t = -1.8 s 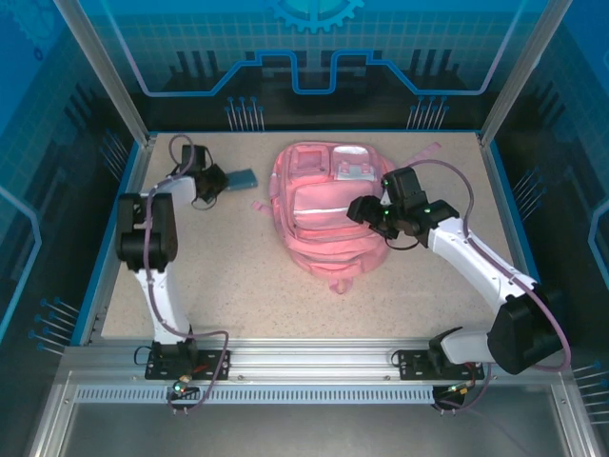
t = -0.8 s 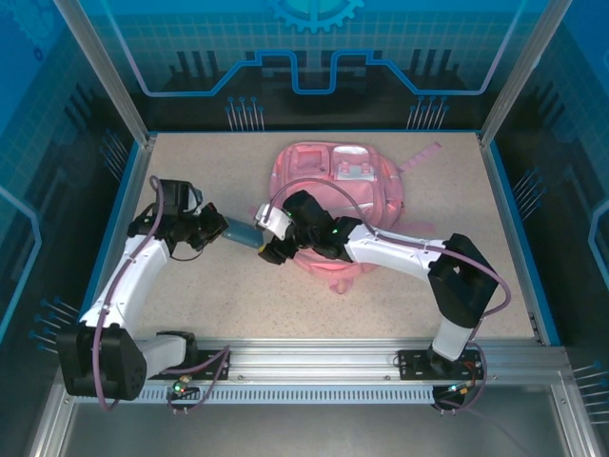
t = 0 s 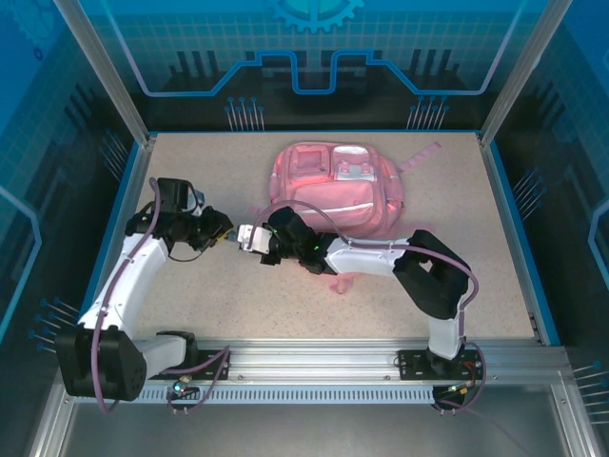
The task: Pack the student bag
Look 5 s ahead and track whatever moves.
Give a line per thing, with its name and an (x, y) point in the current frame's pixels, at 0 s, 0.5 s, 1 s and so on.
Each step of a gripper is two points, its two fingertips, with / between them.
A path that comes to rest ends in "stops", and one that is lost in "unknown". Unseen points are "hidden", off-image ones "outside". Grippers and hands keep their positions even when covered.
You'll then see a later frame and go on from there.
teal wallet: (245, 237) (318, 211) (381, 210) (397, 220) (390, 225) (378, 219) (362, 206) (351, 203) (348, 204) hidden hidden
robot's left gripper: (228, 232)/(232, 228) (232, 212)/(255, 200) (306, 212)/(330, 226) (338, 216)/(347, 228) (348, 212)/(348, 212) (349, 196)/(349, 196) (356, 190)/(356, 190) (357, 186)/(357, 186) (353, 184)/(359, 188) (295, 199)/(317, 203) (290, 227)/(307, 229)
robot's right gripper: (249, 242)/(250, 239) (319, 202)/(322, 199) (392, 218)/(395, 218) (398, 225)/(400, 226) (393, 230)/(395, 232) (378, 221)/(379, 223) (360, 204)/(362, 207) (355, 200)/(361, 207) (353, 205)/(355, 208) (375, 225)/(396, 235) (363, 229)/(388, 237)

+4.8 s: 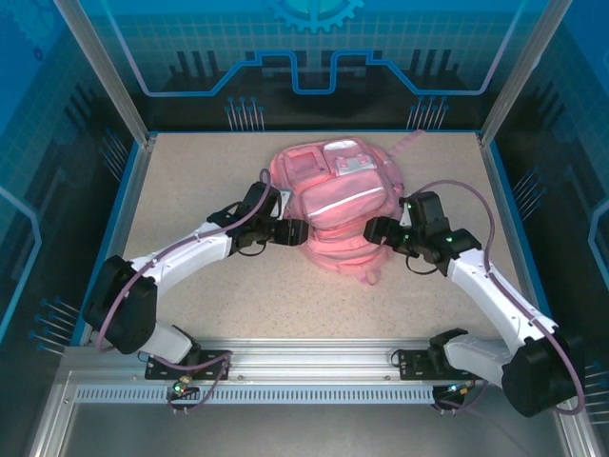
pink backpack: (338, 204) (338, 204) (338, 204) (338, 204) (338, 204) (338, 204) (338, 204) (329, 205) (310, 205) stops
robot's left gripper: (284, 228)/(304, 231) (290, 226)/(306, 226) (259, 220)/(277, 213) (257, 221)/(275, 213) (274, 220)/(288, 210) (299, 212)/(310, 201) (310, 210)/(310, 210) (284, 204)/(290, 199) (256, 221)/(266, 208) (273, 217)/(277, 211) (275, 213)/(276, 213)
robot's right gripper: (369, 231)/(393, 239) (338, 229)/(362, 229) (311, 235)/(324, 232) (316, 237)/(322, 235) (320, 236)/(320, 235) (321, 232)/(321, 232) (334, 236)/(334, 236) (367, 222)/(367, 222) (304, 228)/(305, 228) (295, 228)/(295, 228) (325, 225)/(325, 224)

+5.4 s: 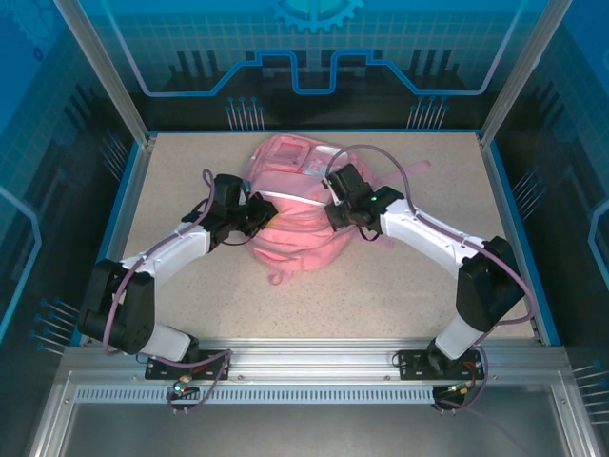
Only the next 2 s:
robot's left gripper: (275, 213)/(276, 213) (238, 213)/(261, 196) (164, 226)/(196, 209) (189, 218)/(220, 214) (197, 215)/(228, 213)
robot's right gripper: (340, 210)/(341, 209) (351, 200)/(385, 191) (414, 209)/(450, 212) (404, 220)/(439, 219) (400, 216)/(433, 214)

